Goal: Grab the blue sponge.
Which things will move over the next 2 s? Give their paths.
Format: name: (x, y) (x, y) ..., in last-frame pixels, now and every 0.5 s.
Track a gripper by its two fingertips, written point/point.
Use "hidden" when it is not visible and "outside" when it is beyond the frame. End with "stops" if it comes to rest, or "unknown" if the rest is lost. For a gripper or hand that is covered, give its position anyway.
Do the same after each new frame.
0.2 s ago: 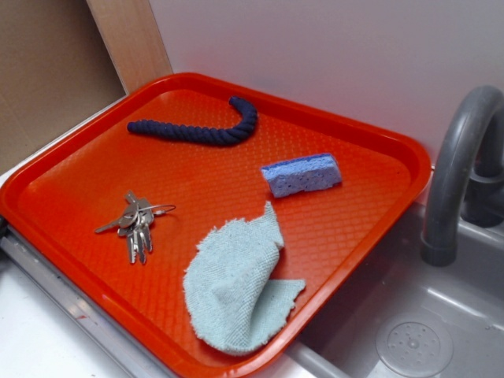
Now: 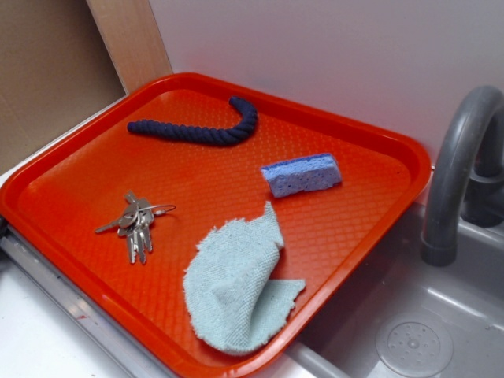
black robot gripper: outside outside (81, 54)/(93, 22) (190, 105)/(202, 72) (252, 163)/(264, 131)

